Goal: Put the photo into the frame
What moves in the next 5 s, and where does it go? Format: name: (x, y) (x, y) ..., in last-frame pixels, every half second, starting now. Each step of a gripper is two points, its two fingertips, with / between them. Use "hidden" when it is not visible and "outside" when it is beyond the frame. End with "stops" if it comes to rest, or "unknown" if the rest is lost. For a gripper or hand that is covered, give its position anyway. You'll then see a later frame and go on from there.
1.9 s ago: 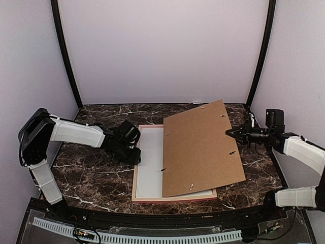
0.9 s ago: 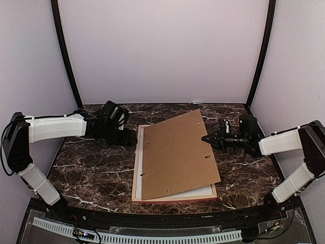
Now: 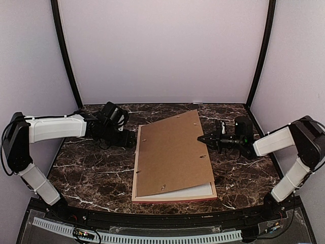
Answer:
brown backing board: (172, 155) (171, 155) (171, 155) (171, 156) (170, 156) (169, 157) (169, 159) (168, 159) stops
robot's left gripper: (121, 142)/(136, 143) (120, 143)/(135, 145) (120, 145)/(135, 146) (120, 145)/(136, 146) (120, 146)/(135, 147) (120, 146)/(135, 147) (120, 146)/(135, 148) (120, 146)/(135, 148) (121, 147)/(136, 148) stops
robot's right gripper: (198, 139)/(198, 139) (198, 140)/(198, 141) (198, 141)/(198, 142) (198, 142)/(198, 143) (197, 143)/(197, 144) (195, 143)/(196, 143) (194, 145)/(196, 149) (188, 145)/(196, 150) (188, 148)/(198, 152) (189, 149)/(200, 152) (191, 148)/(202, 151)

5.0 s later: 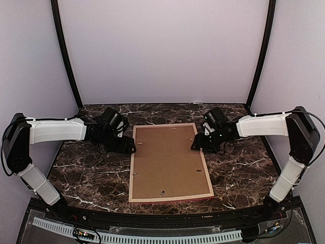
robot's left gripper: (120, 149)/(135, 150) (120, 160)/(134, 163) (127, 165)/(140, 171) (133, 170)/(145, 176) (135, 171)/(148, 177) (135, 172)/(148, 178) (135, 175)/(149, 178) (136, 180)/(150, 180) (136, 184)/(150, 183) (136, 170)/(151, 171) (128, 159)/(142, 165)
robot's right gripper: (191, 148)/(203, 151) (196, 151)/(206, 152) (199, 155)/(206, 156) (199, 158)/(204, 158) (200, 158)/(203, 158) (200, 158)/(203, 158) (200, 158)/(203, 158) (201, 159)/(204, 160) (203, 158)/(206, 159) (203, 158)/(206, 159) (201, 158)/(204, 158)

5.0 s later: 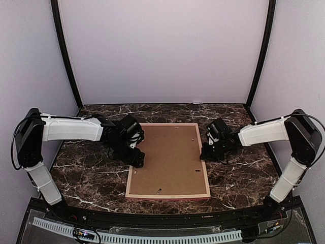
brown backing board: (168, 160) (165, 160) (165, 160) (165, 160) (165, 160) (164, 160) (162, 160) (160, 160) stops
wooden picture frame: (168, 160) (165, 160) (165, 160) (165, 160) (165, 160) (164, 160) (162, 160) (160, 160) stops
robot's left gripper: (127, 160)/(142, 165) (126, 166)/(138, 172) (127, 169)/(136, 173) (127, 170)/(133, 173) (127, 170)/(135, 174) (127, 160)/(139, 164) (123, 139)/(137, 141) (124, 137)/(137, 138) (121, 139)/(133, 141) stops
robot's right gripper: (200, 158)/(204, 158) (198, 157)/(201, 157) (198, 157)/(201, 157) (198, 157)/(201, 157) (197, 157)/(201, 157) (197, 156)/(200, 157) (195, 156)/(198, 156) (193, 155)/(196, 156) stops

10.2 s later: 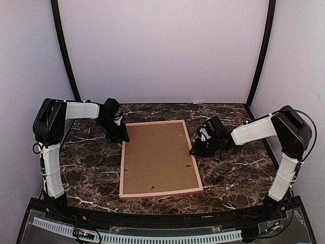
robot's left gripper: (123, 142)/(129, 141) (122, 142)/(128, 141) (120, 142)/(126, 141) (120, 141)/(125, 141) (119, 139)/(125, 138) (121, 138)/(128, 137) (122, 138)/(131, 137) (117, 135)/(127, 134) (115, 137)/(125, 136) (115, 140)/(125, 139) (118, 141)/(127, 140)

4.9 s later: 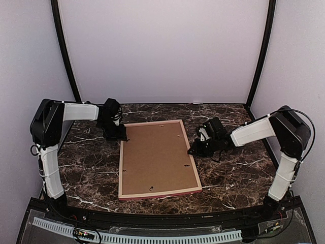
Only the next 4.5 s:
brown backing board: (156, 158) (156, 158) (156, 158) (156, 158) (156, 158) (156, 158) (156, 158) (156, 158) (160, 162) (162, 163)
wooden picture frame: (156, 158) (156, 158) (156, 158) (156, 158) (156, 158) (156, 158) (156, 158) (156, 159) (160, 162) (162, 164)
robot's left gripper: (117, 140)/(126, 140) (120, 141)/(129, 141) (121, 142)/(130, 142) (121, 143)/(128, 143) (121, 143)/(127, 143) (121, 143)/(126, 143) (120, 144)/(125, 144) (119, 146)/(126, 145) (118, 147)/(128, 147) (123, 148)/(132, 149)
robot's right gripper: (188, 153)/(191, 154) (188, 153)/(191, 154) (188, 153)/(191, 154) (188, 153)/(191, 154) (188, 153)/(191, 154) (188, 153)/(191, 154) (188, 153)/(191, 154) (188, 153)/(191, 154) (194, 158)/(197, 159) (196, 160)/(198, 160)

